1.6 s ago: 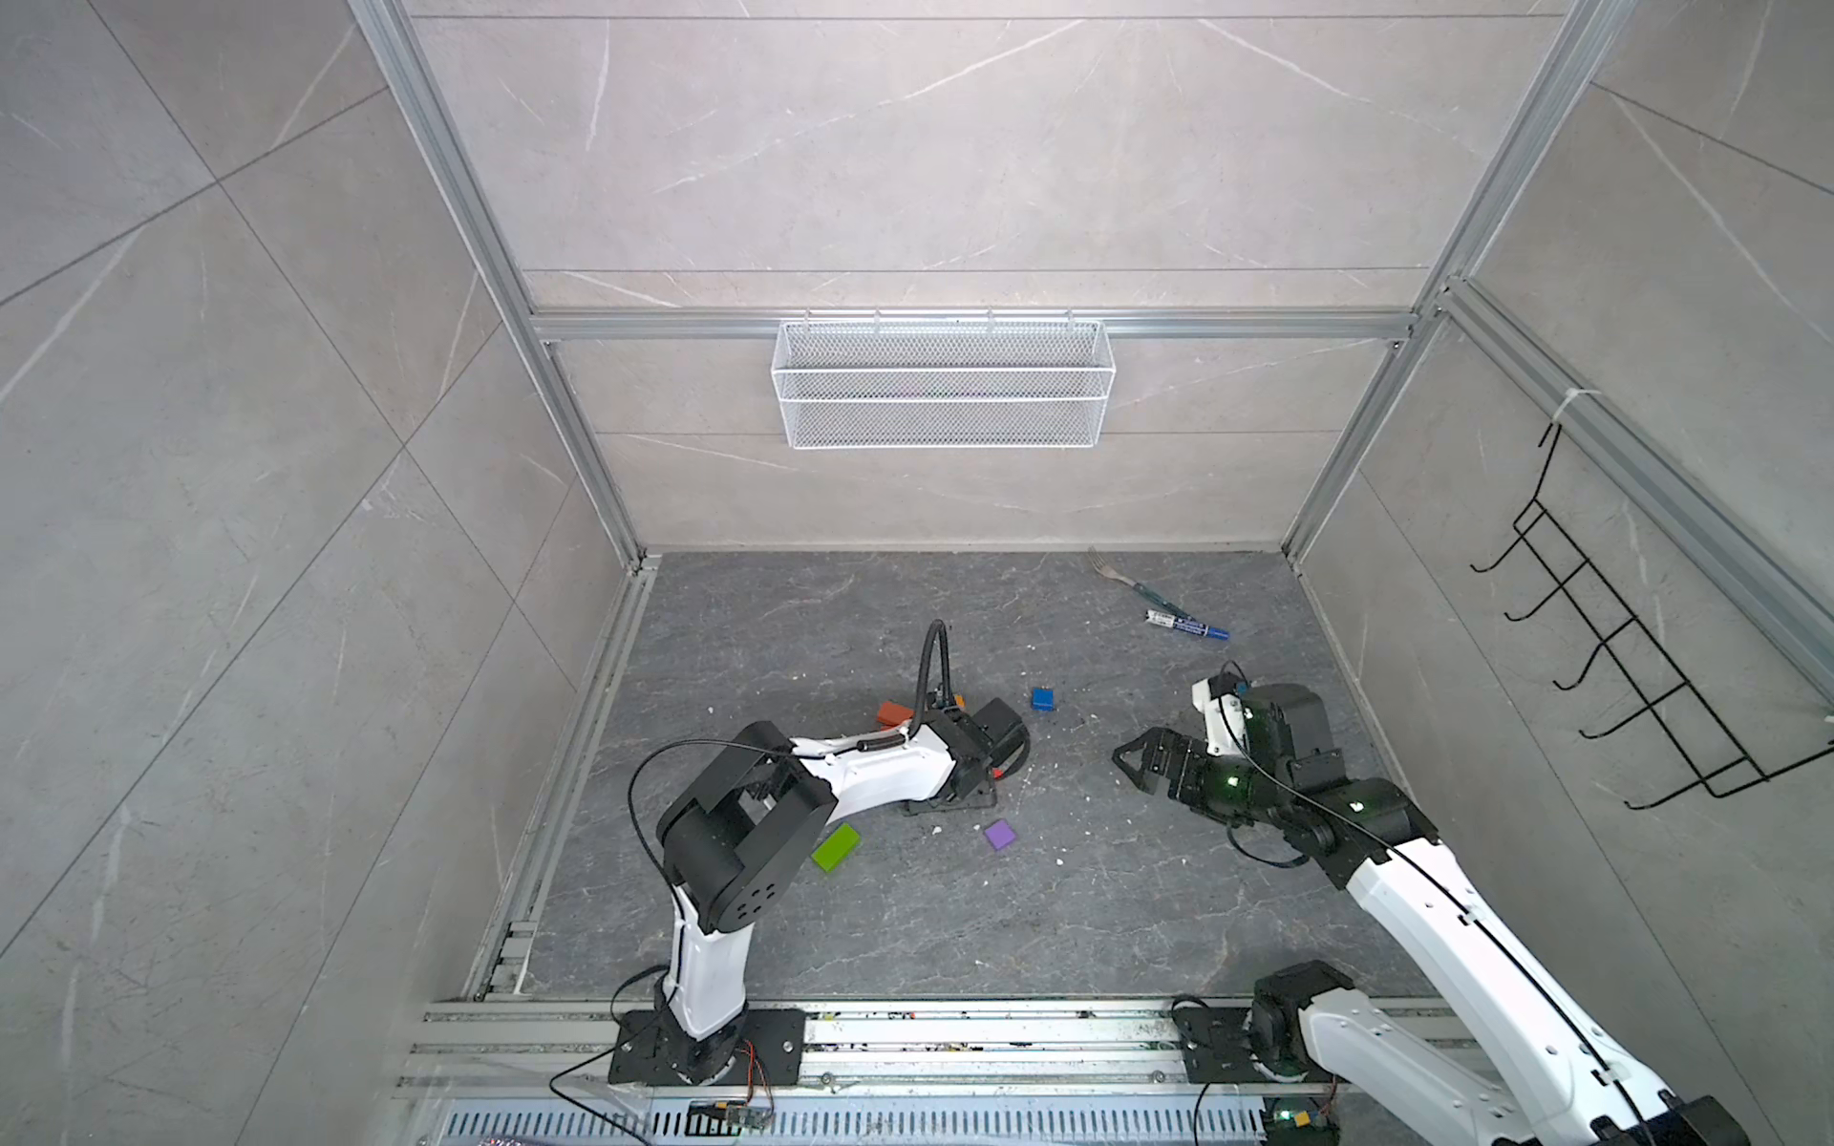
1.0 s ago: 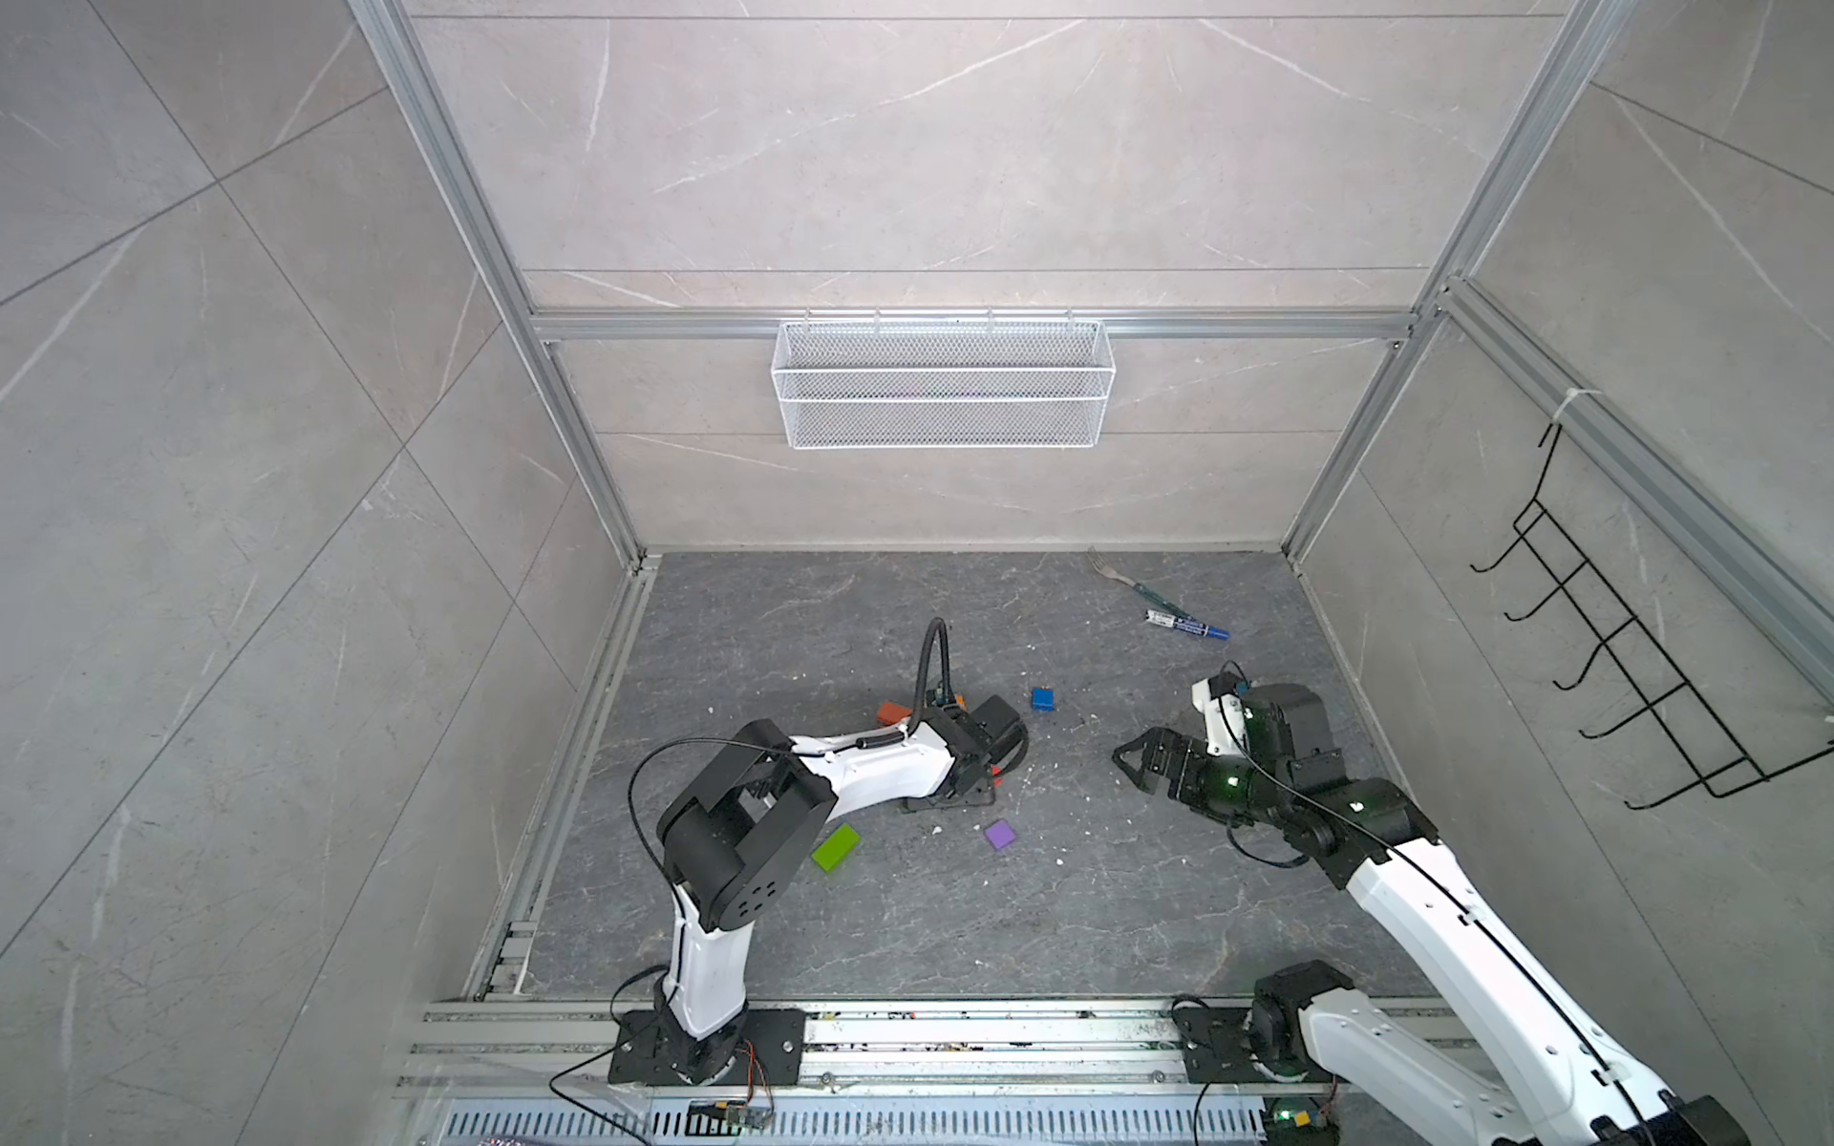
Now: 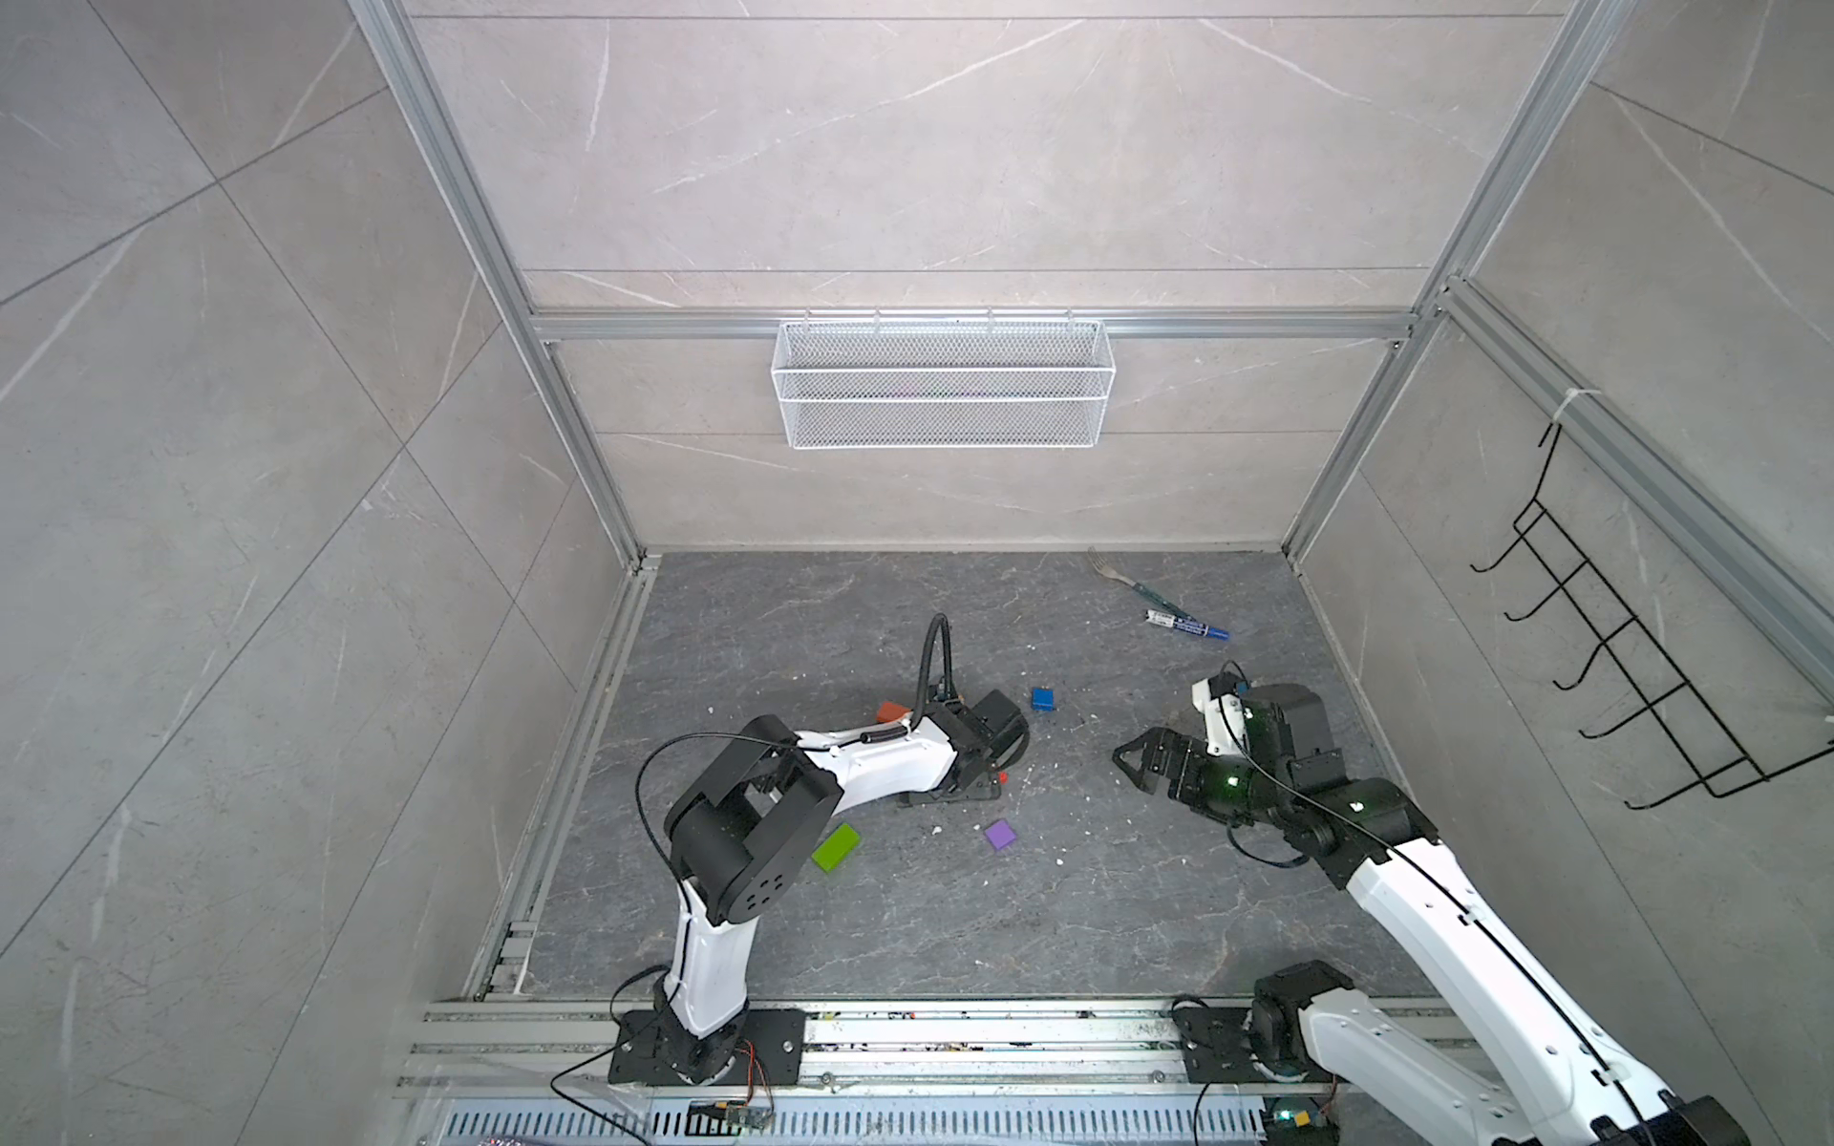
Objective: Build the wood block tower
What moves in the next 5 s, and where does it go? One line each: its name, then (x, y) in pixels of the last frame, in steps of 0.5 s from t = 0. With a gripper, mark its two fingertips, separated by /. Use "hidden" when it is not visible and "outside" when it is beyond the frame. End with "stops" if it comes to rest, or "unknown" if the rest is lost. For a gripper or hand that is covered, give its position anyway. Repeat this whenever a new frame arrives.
robot's left gripper: (911, 784)/(973, 779) (912, 784)/(973, 778) (911, 782)/(969, 777) (908, 782)/(970, 776) (910, 778)/(979, 775) (904, 740)/(979, 734) (805, 767)/(881, 747) (766, 807)/(839, 778) stops
robot's right gripper: (1114, 755)/(1171, 781) (1114, 755)/(1171, 781) (1114, 756)/(1171, 781) (1114, 756)/(1171, 781) (1110, 758)/(1168, 782) (1076, 780)/(1139, 785) (995, 804)/(1066, 779) (962, 813)/(1030, 783) (934, 807)/(999, 773) stops

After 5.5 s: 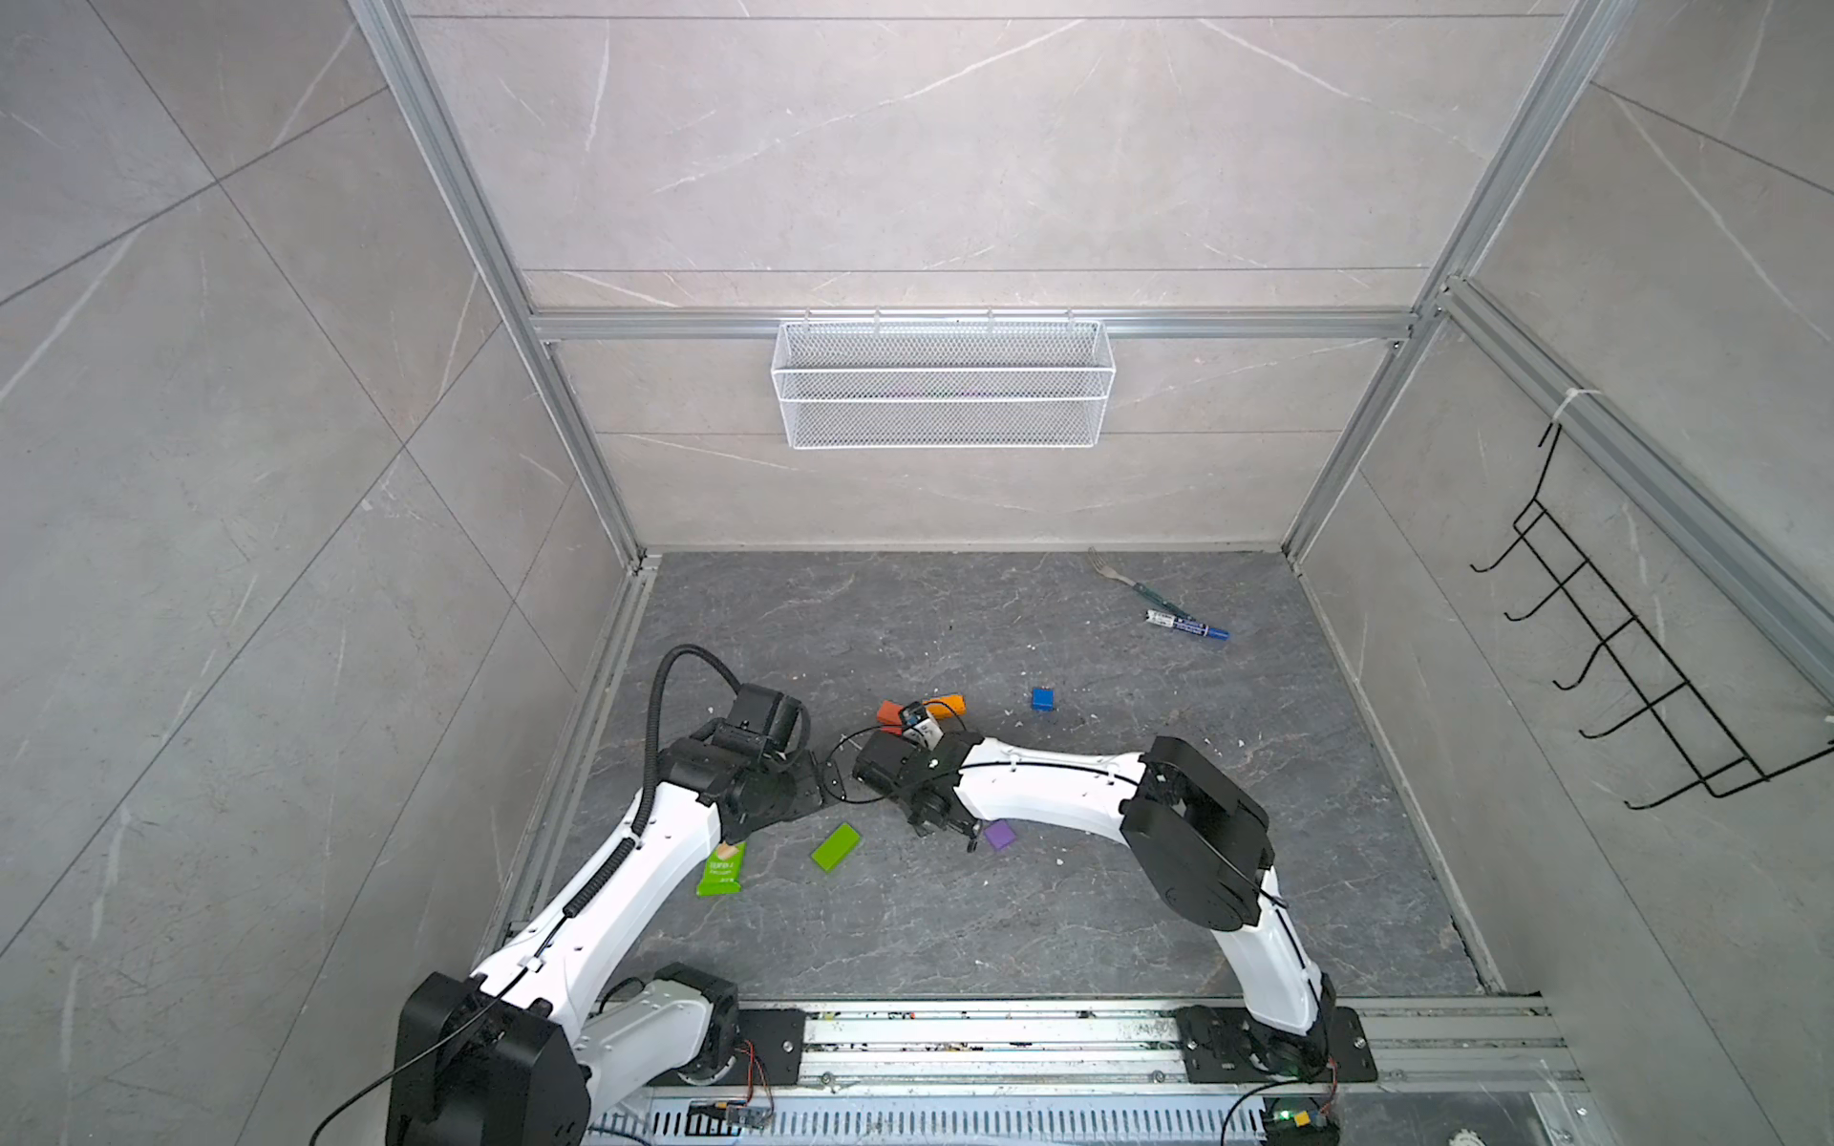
green rectangular block: (834, 848) (834, 848) (834, 848) (834, 848) hidden (851, 846) (851, 848) (853, 848) (866, 841) (888, 824) (924, 790)
robot's left gripper: (762, 813)/(834, 783) (768, 817)/(840, 789) (790, 828)/(855, 804) (805, 853)/(869, 833) (824, 863)/(888, 846) (837, 858)/(899, 845) (832, 837)/(882, 833) (840, 845)/(873, 847) (847, 845)/(871, 846) (871, 828)/(894, 829) (921, 778)/(944, 777)
robot's right gripper: (932, 797)/(994, 763) (934, 804)/(996, 768) (933, 786)/(1004, 754) (954, 780)/(1027, 757) (968, 783)/(1041, 763) (974, 777)/(1048, 759) (982, 774)/(1056, 757) (992, 776)/(1067, 761) (993, 776)/(1067, 760) (1009, 784)/(1084, 770) (1021, 787)/(1095, 775)

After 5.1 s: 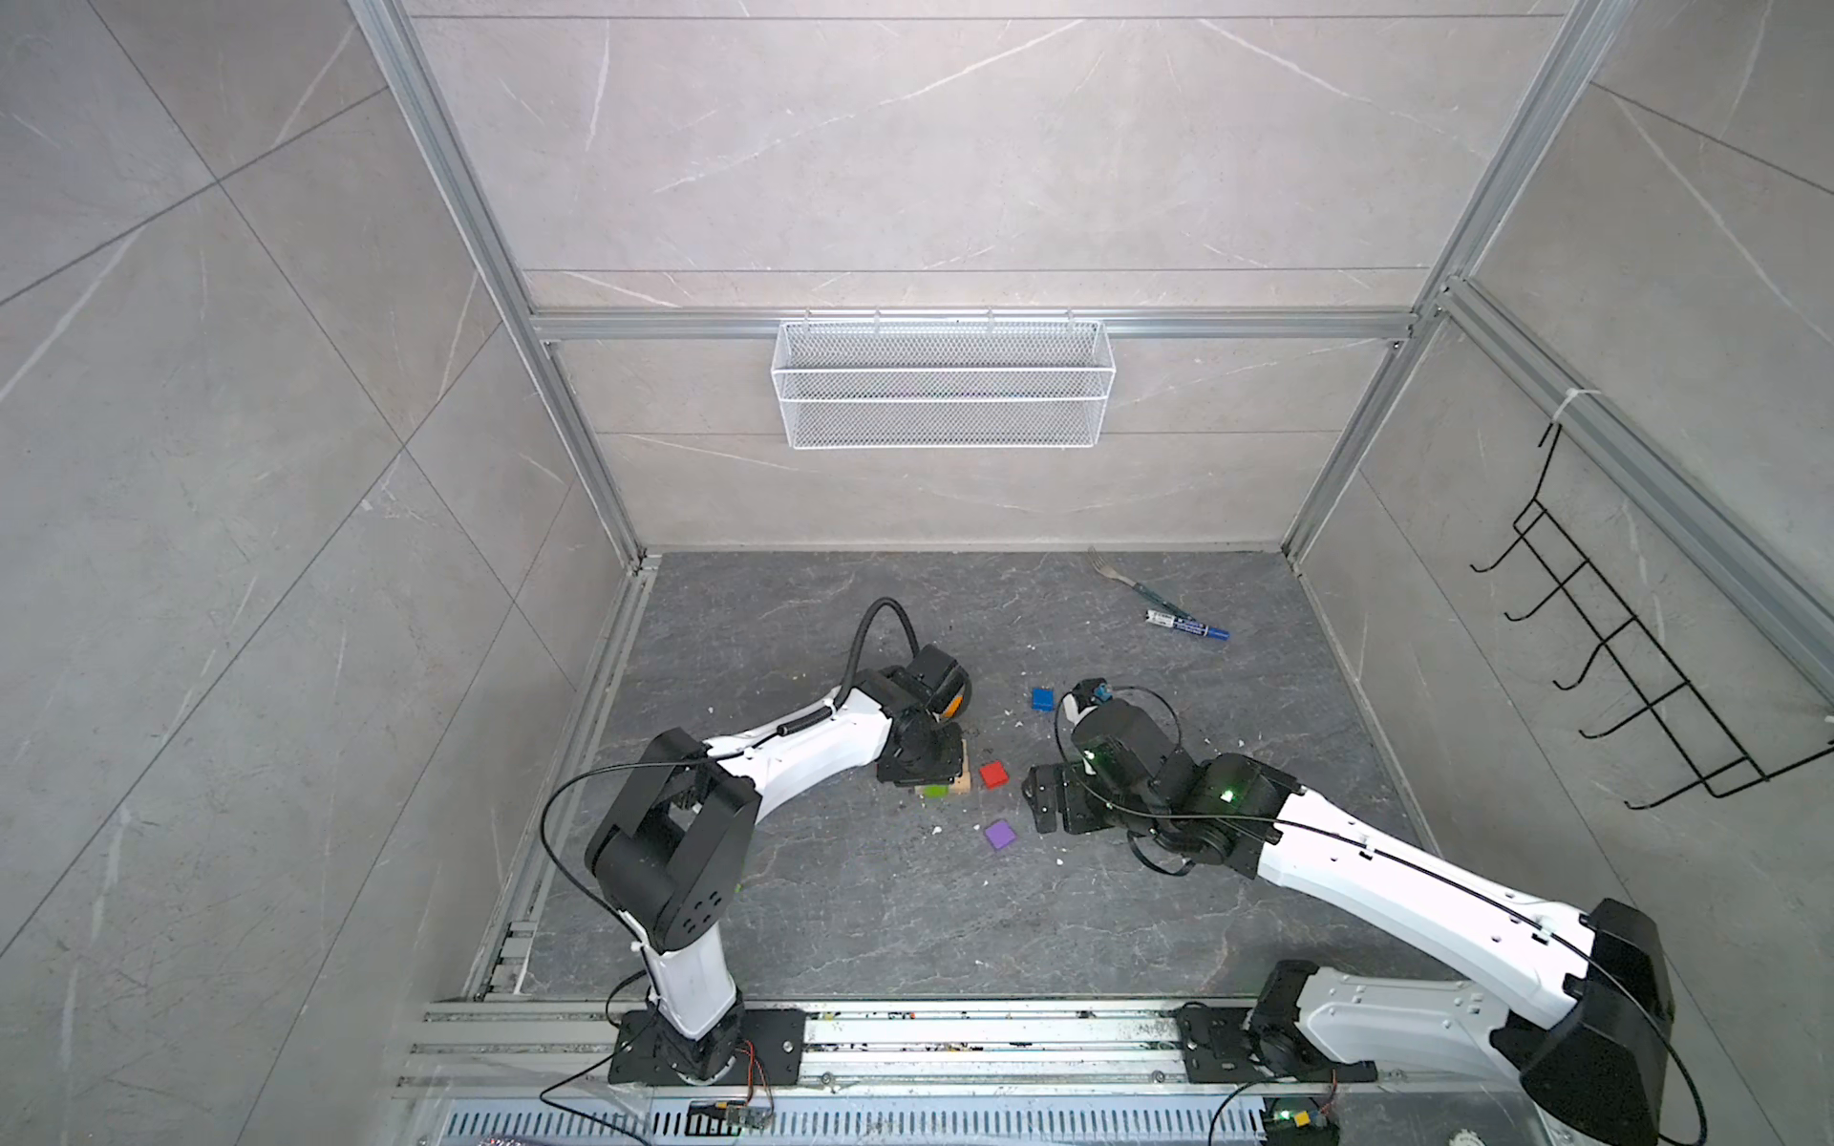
robot's left gripper: (929, 775)/(951, 773) (939, 768)/(960, 766) (927, 764)/(949, 762) (926, 759)/(948, 757) (924, 760)/(945, 758) (923, 762)/(945, 760) (917, 762)/(948, 759) (917, 761)/(951, 757) (916, 753)/(955, 748) (914, 722)/(960, 715) (859, 764)/(911, 756)
robot's right gripper: (1024, 789)/(1098, 777) (1025, 804)/(1096, 790) (1024, 804)/(1094, 789) (1023, 805)/(1094, 790) (1023, 806)/(1094, 790) (1023, 806)/(1094, 790) (1022, 808)/(1093, 792) (1022, 809)/(1092, 792) (1022, 810)/(1092, 793) (1014, 779)/(1085, 758) (981, 734)/(1044, 713)

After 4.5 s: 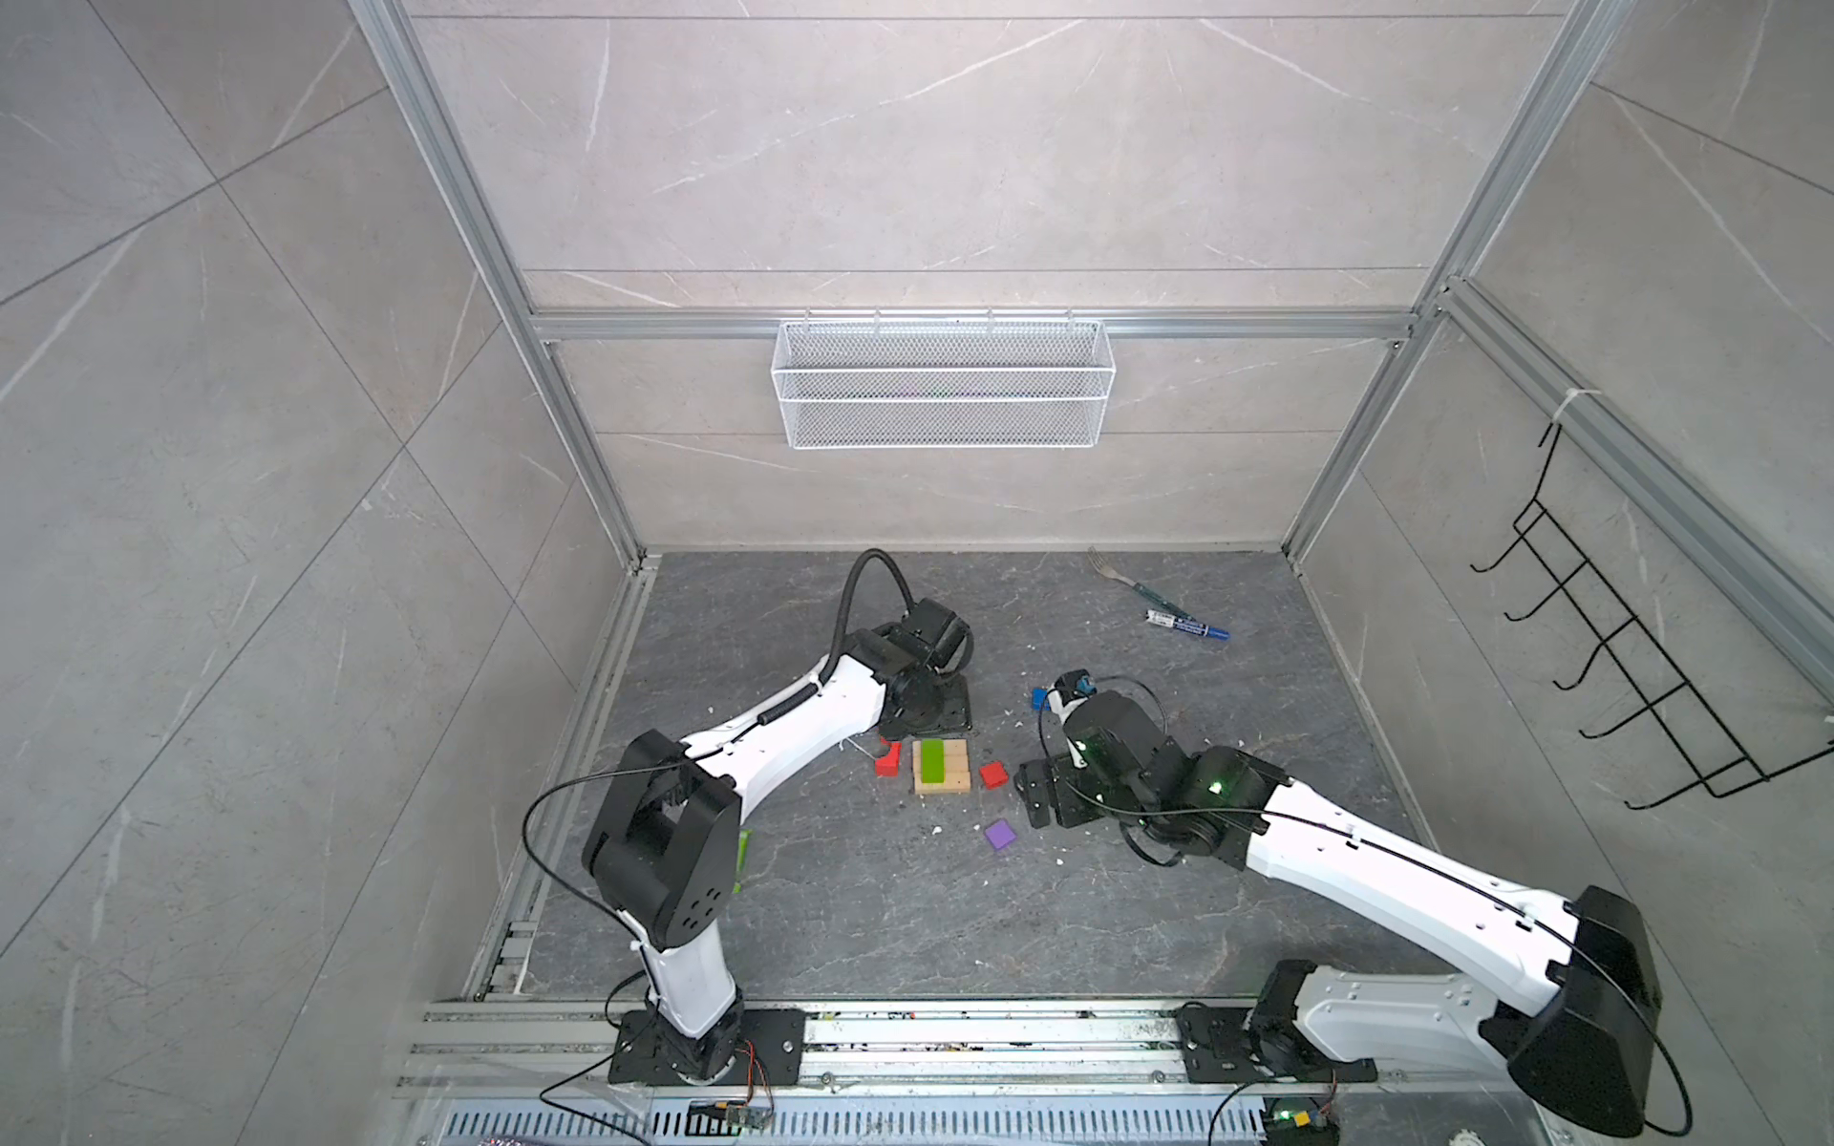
orange rectangular block: hidden hidden (943, 708) (943, 708) hidden hidden hidden hidden hidden (988, 737) (979, 745)
robot's left gripper: (916, 722)/(962, 715) (863, 760)/(914, 752) (826, 801)/(880, 792) (822, 818)/(876, 806) (819, 825)/(873, 813) (817, 827)/(871, 815) (827, 826)/(880, 814) (838, 821)/(890, 806) (847, 812)/(908, 795) (857, 799)/(923, 782) (861, 791)/(925, 774)
robot's right gripper: (1016, 782)/(1088, 762) (983, 736)/(1048, 715) (956, 718)/(1011, 693) (942, 722)/(995, 698) (927, 707)/(977, 685) (936, 692)/(949, 687) (945, 692)/(947, 691) (971, 684)/(972, 684) (991, 708)/(992, 708) (988, 743)/(989, 743) (979, 741)/(980, 741)

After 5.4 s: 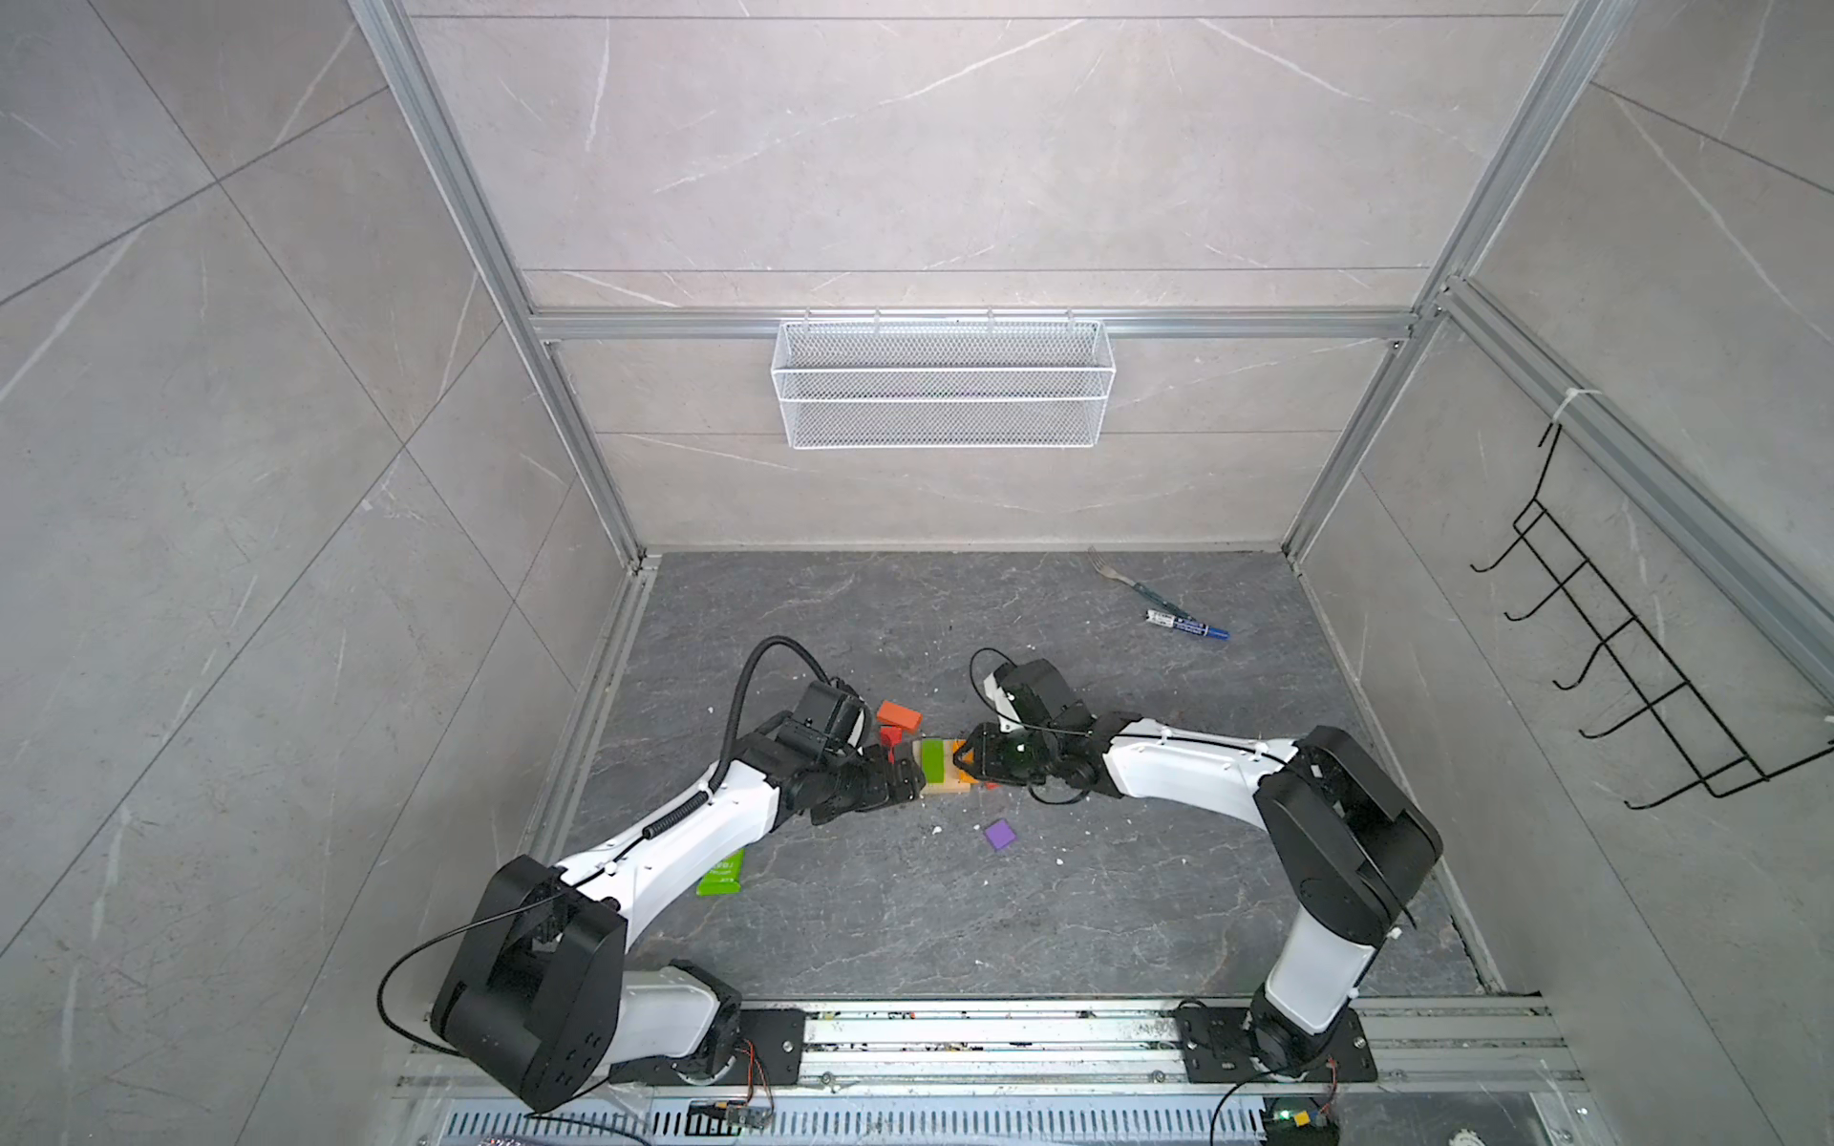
robot's right gripper: (964, 761)/(965, 761) (959, 763)/(960, 763) (957, 757)/(959, 757) (953, 752)/(956, 753) (949, 753)/(958, 754) (950, 751)/(963, 754) (947, 745)/(991, 745) (960, 701)/(1011, 705) (959, 714)/(1008, 721) stops

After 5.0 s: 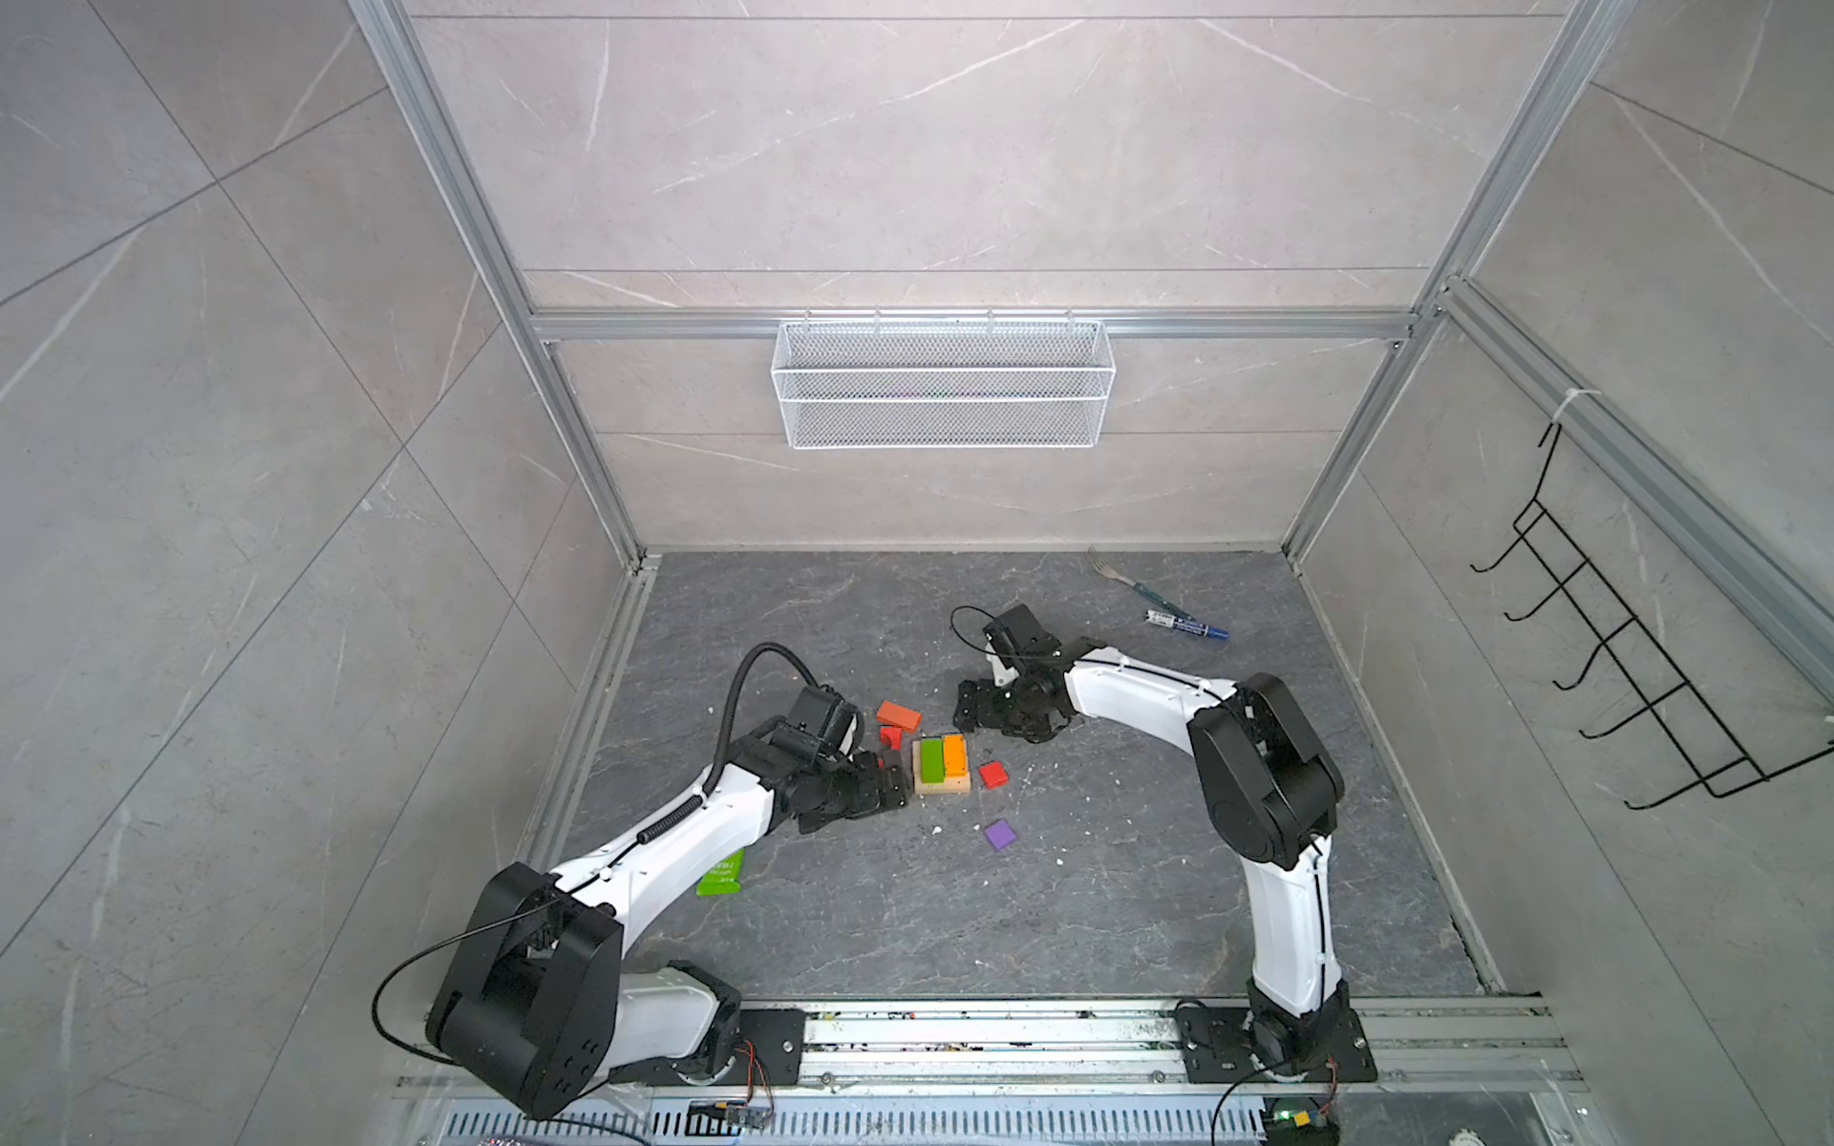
robot's left gripper: (845, 808)/(911, 789) (845, 808)/(910, 789) (845, 808)/(911, 789) (845, 808)/(911, 789) (845, 808)/(911, 789) (845, 808)/(911, 789) (845, 808)/(910, 789) (840, 812)/(904, 793) (848, 770)/(890, 762) (861, 750)/(888, 747) (881, 741)/(903, 740)
robot's right gripper: (956, 723)/(1006, 728) (956, 728)/(1006, 730) (955, 729)/(1006, 730) (956, 729)/(1006, 731) (956, 731)/(1006, 732) (955, 733)/(1005, 734) (955, 733)/(1006, 734) (956, 708)/(1007, 708) (981, 726)/(1034, 725) (1012, 760)/(1065, 760) (1016, 766)/(1069, 766)

